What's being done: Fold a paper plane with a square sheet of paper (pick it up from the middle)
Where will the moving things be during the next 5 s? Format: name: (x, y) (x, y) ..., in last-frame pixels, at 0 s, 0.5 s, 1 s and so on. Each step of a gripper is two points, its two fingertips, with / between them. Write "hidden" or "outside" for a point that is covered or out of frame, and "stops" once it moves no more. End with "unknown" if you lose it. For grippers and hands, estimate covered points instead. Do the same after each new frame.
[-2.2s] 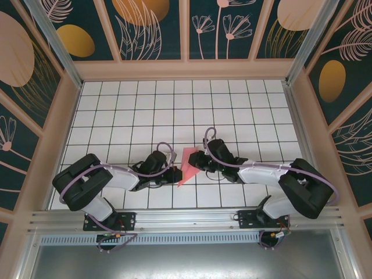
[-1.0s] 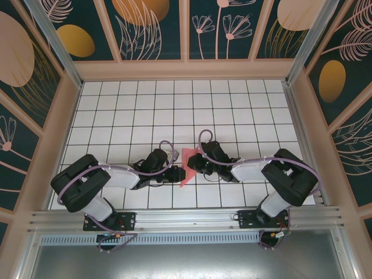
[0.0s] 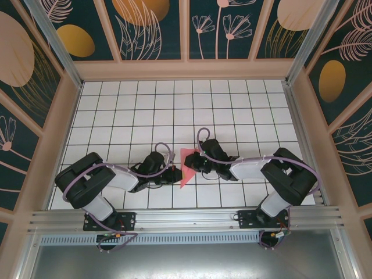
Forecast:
robot's left gripper: (184, 176)/(184, 176) (183, 176)/(183, 176) (183, 176)/(183, 176) (183, 176)/(183, 176) (182, 177)/(183, 177) (180, 179)/(181, 179) (180, 181)/(180, 181) (173, 183)/(174, 182) (168, 183)/(171, 182) (175, 175)/(177, 175) (177, 174)/(178, 174)

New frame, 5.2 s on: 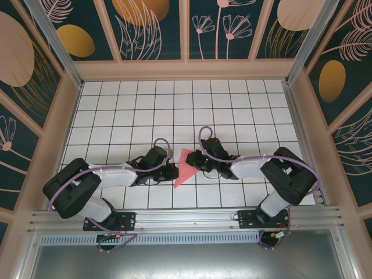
robot's left gripper: (178, 174)/(179, 174) (179, 174)/(180, 174) (180, 175)/(181, 175) (179, 176)/(181, 175) (180, 178)/(181, 178) (181, 178)/(181, 178) (181, 178)/(181, 178) (179, 173)/(181, 173) (187, 175)/(189, 174) (183, 183)/(185, 183) (177, 191)/(179, 190)

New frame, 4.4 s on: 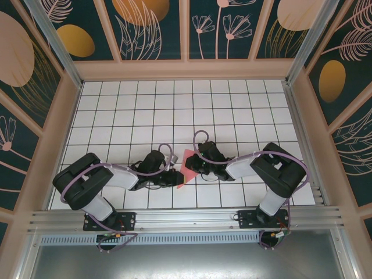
robot's left gripper: (183, 183)/(185, 182) (178, 191)/(180, 190) (183, 178)/(186, 177) (183, 185)/(186, 185) (176, 192)/(179, 191) (176, 177)/(179, 177) (185, 170)/(187, 169) (185, 173)/(185, 173) (184, 176)/(185, 175) stops

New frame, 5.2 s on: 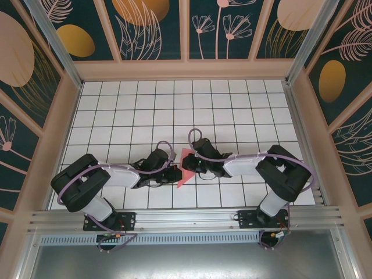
robot's left gripper: (182, 177)/(182, 177) (182, 177)/(182, 177) (182, 177)/(182, 177) (182, 177)/(182, 177) (182, 177)/(182, 177) (182, 178)/(182, 178) (182, 178)/(182, 178) (182, 178)/(182, 178) (181, 178)/(181, 178) (187, 167)/(188, 166) (183, 178)/(184, 178)
robot's right gripper: (183, 164)/(185, 165) (188, 162)/(189, 162) (196, 153)/(198, 154) (202, 146)/(203, 147) (190, 145)/(191, 145) (198, 148)/(199, 149) (203, 142)/(204, 143) (187, 148)/(189, 148) (190, 158)/(191, 158) stops

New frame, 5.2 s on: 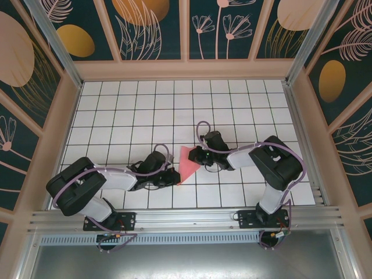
robot's left gripper: (180, 181)/(181, 181) (177, 188)/(178, 188) (171, 185)/(173, 185) (175, 164)/(182, 163) (178, 165)/(182, 165) (180, 167)/(184, 167) stops
robot's right gripper: (189, 157)/(190, 157) (189, 157)/(190, 157) (188, 157)/(190, 157) (197, 151)/(205, 154) (200, 159)/(207, 163) (197, 161)/(202, 164) (198, 159)/(204, 163) (199, 162)/(204, 165) (193, 159)/(198, 163) (188, 156)/(194, 160) (187, 156)/(188, 157)

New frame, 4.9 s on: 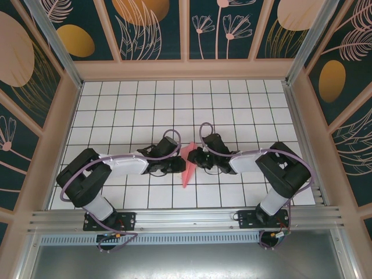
pink folded paper: (188, 161) (188, 148) (177, 159) stops
robot's left gripper: (181, 167)/(184, 167) (165, 157)/(170, 156) (140, 158)/(144, 155) (141, 162)/(146, 159) (151, 165)/(159, 161) (157, 164)/(164, 158) (162, 161)/(170, 155) (168, 156)/(170, 154) stops
robot's right gripper: (188, 158)/(190, 159) (189, 138)/(190, 139) (178, 153)/(182, 151) (165, 153)/(174, 151) (180, 151)/(182, 152) (184, 155)/(186, 155) (184, 155)/(186, 156) (184, 155)/(186, 155) (184, 148)/(191, 148) (174, 174)/(182, 167) (178, 168)/(182, 165)

